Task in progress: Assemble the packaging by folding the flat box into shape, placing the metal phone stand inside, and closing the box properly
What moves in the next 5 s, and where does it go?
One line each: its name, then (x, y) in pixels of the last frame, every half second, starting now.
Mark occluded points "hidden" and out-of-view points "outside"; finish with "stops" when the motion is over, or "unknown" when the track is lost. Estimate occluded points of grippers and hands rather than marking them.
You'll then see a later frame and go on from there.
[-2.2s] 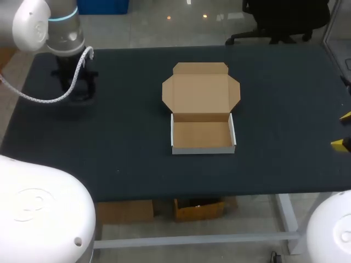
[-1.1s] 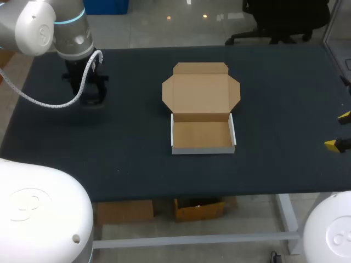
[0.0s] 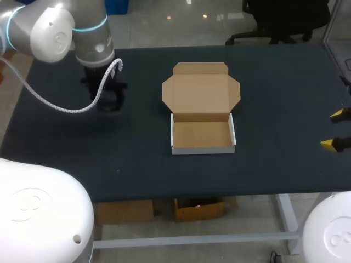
dark metal phone stand: (110, 105) (120, 107) (132, 110) (147, 112) (159, 115) (168, 117) (177, 119) (181, 119) (182, 118) (187, 120) (194, 124)
robot's left gripper: (109, 101) (119, 103) (132, 104) (146, 107) (162, 113) (173, 115) (179, 116) (180, 116) (181, 115) (186, 116) (194, 120)

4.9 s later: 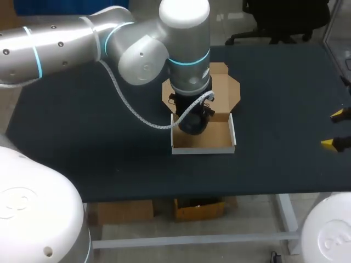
dark metal phone stand: (192, 123) (198, 129) (200, 131) stops
robot's left gripper: (192, 119) (198, 126) (202, 129) (202, 130) (202, 129) (202, 128) (202, 128) (204, 129) (204, 130) (204, 130) (202, 133)

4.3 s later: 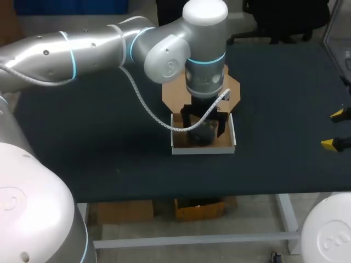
cardboard mailer box: (201, 108) (201, 108) (201, 108) (202, 109) (204, 112) (204, 116) (203, 122) stops
dark metal phone stand: (201, 133) (201, 133) (201, 133) (201, 134) (202, 136) (202, 140) (203, 146) stops
robot's left gripper: (203, 130) (203, 131) (203, 134) (205, 140) (207, 146) (208, 153) (209, 161) (209, 160) (205, 147) (185, 132) (172, 120)

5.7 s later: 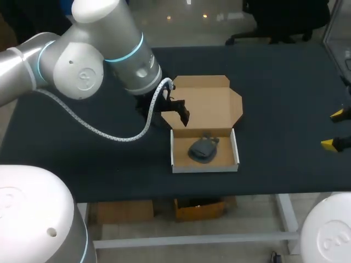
robot's left gripper: (170, 122) (168, 119) (161, 117) (154, 113) (153, 110) (155, 109) (155, 109) (156, 105) (162, 106) (167, 104) (170, 106)
robot's right gripper: (332, 129) (331, 131) (330, 128) (327, 124) (325, 119) (316, 109) (310, 105) (309, 104) (307, 103) (304, 98) (301, 94)

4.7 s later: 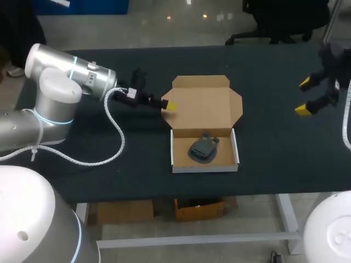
robot's left gripper: (167, 106) (172, 106) (173, 108) (174, 108) (174, 107) (176, 107) stops
robot's right gripper: (303, 97) (299, 93) (296, 92) (295, 90) (294, 90) (294, 91) (294, 91) (293, 90) (290, 83) (282, 78) (279, 77)

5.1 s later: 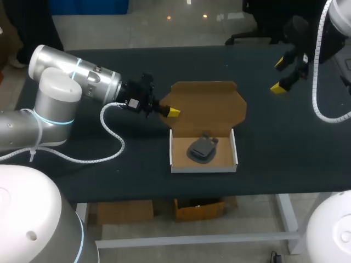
cardboard mailer box: (203, 127) (203, 129) (204, 132) (205, 134) (205, 134) (205, 134) (205, 134) (205, 134) (205, 135) stops
robot's right gripper: (278, 76) (276, 74) (274, 74) (271, 72) (254, 65) (236, 59) (223, 62) (215, 73) (212, 85) (210, 88) (209, 93)

